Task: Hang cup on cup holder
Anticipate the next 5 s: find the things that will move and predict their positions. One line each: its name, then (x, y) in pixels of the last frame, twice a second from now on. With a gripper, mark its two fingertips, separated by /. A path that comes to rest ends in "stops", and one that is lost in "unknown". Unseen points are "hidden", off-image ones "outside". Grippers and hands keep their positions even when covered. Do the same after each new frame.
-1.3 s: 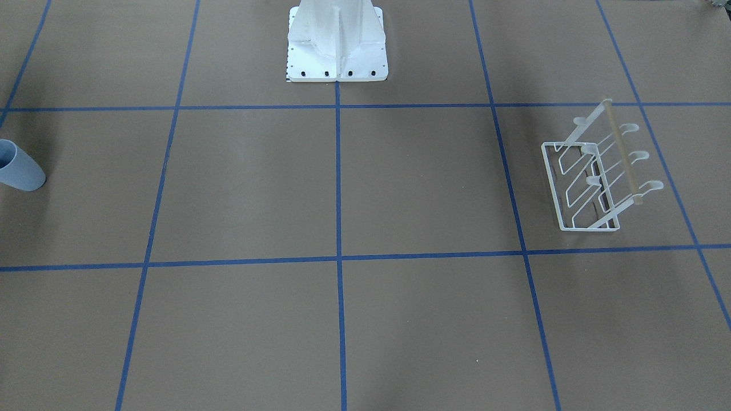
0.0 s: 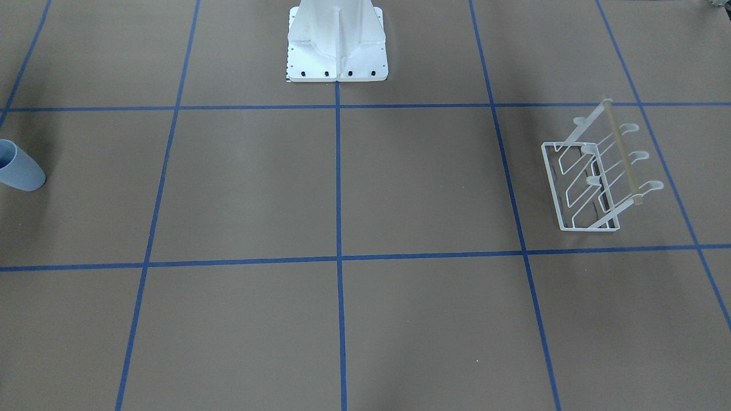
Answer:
light blue cup: (18, 166) (18, 166) (18, 166) (18, 166) (18, 166) (18, 166) (18, 166) (19, 165) (21, 163) (33, 160) (69, 157)
robot's left gripper: outside outside outside outside outside outside outside outside outside outside outside/(698, 170)
robot's right gripper: outside outside outside outside (5, 170)/outside (11, 168)/outside (21, 170)/outside (17, 178)/(5, 183) (12, 180)/(10, 181) (18, 175)/(16, 176) (57, 174)/(56, 175)

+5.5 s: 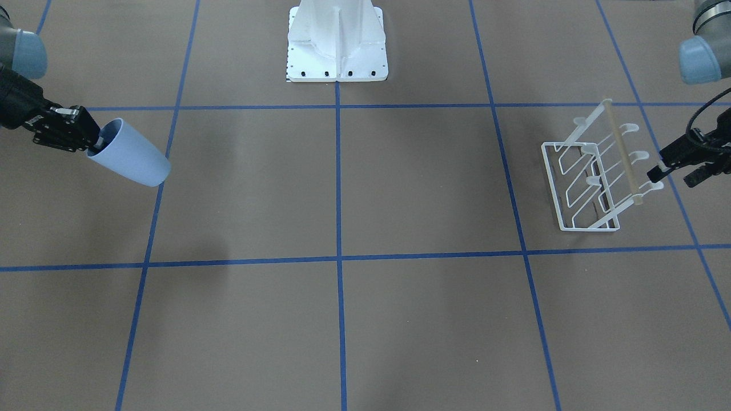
light blue cup: (129, 153) (176, 136) (222, 119) (261, 90) (291, 49) (305, 18) (311, 7) (316, 4) (320, 0) stops
robot's left gripper: (690, 183)/(655, 179) (598, 174)/(566, 170) (501, 145)/(472, 137) (437, 104)/(413, 86) (403, 71)/(390, 45) (378, 36)/(374, 6) (364, 15)/outside (359, 10)/outside (353, 4)/outside (350, 0)/outside outside
robot's right gripper: (126, 165)/(125, 166) (185, 146)/(184, 146) (239, 119)/(238, 119) (265, 90)/(264, 91) (287, 58)/(287, 59) (299, 23)/(299, 24) (304, 5)/(304, 6) outside outside outside outside

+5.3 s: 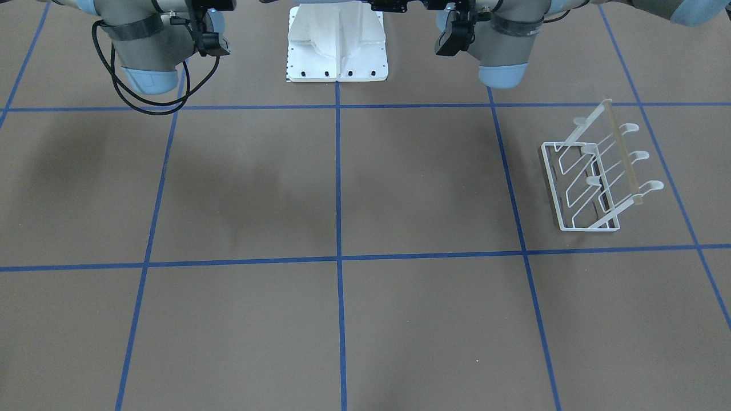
light blue cup: (327, 0) (327, 0) (328, 1) (369, 31) (410, 62) (478, 104) (571, 158) (636, 195) (623, 183) (610, 170) (602, 168)
robot's left gripper: outside outside outside (360, 7)/outside (412, 50)/(418, 24) (491, 115)/(488, 92) (598, 164)/(582, 150) (676, 185)/(647, 179) (664, 166)/(631, 163) (646, 155)/(613, 155) (631, 156)/(598, 155)
robot's right gripper: outside outside outside/(310, 9) (266, 28)/(273, 54) (202, 96)/(207, 123) (117, 167)/(115, 189) (48, 224)/(24, 240) outside outside outside outside

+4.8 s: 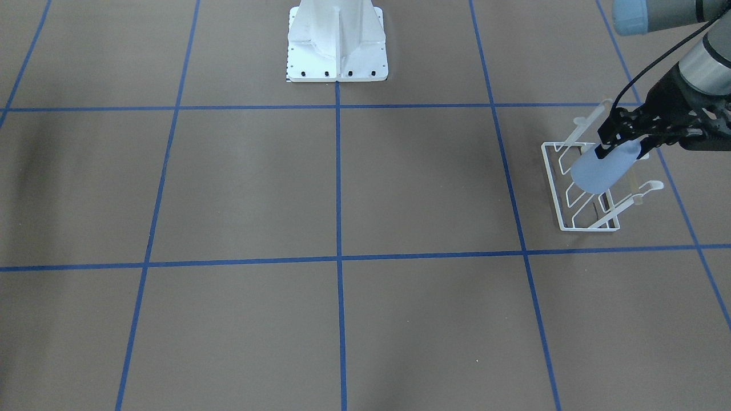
light blue cup: (603, 167) (601, 170) (599, 173) (598, 177) (591, 179) (585, 183) (579, 188) stops
robot's left gripper: (635, 155)/(602, 155) (629, 158)/(596, 157) (632, 165)/(599, 165) (625, 170)/(593, 169) (620, 170)/(588, 170) (622, 169)/(580, 168) (654, 161)/(608, 155) outside/(725, 150) outside stops

